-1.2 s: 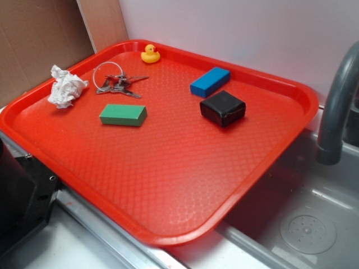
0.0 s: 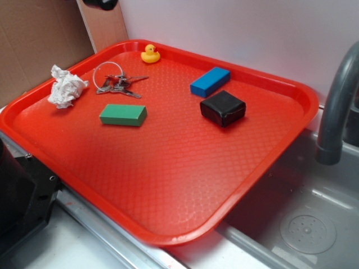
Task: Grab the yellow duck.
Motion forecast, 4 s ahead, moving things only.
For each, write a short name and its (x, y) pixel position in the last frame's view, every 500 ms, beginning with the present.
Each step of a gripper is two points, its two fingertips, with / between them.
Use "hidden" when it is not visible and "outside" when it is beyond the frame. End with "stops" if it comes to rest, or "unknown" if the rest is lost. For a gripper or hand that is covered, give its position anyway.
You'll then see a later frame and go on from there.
yellow rubber duck: (150, 54) (150, 54) (150, 54) (150, 54) (150, 54) (147, 53) (133, 42) (103, 16) (85, 1)
robot's right gripper: outside/(106, 4) (97, 25)/(129, 29) (108, 38)/(135, 42) (122, 55)/(148, 59) (133, 54)/(157, 61) (149, 57)/(167, 63) (139, 53)/(155, 58) (102, 22)/(122, 22) (91, 2)/(109, 2)

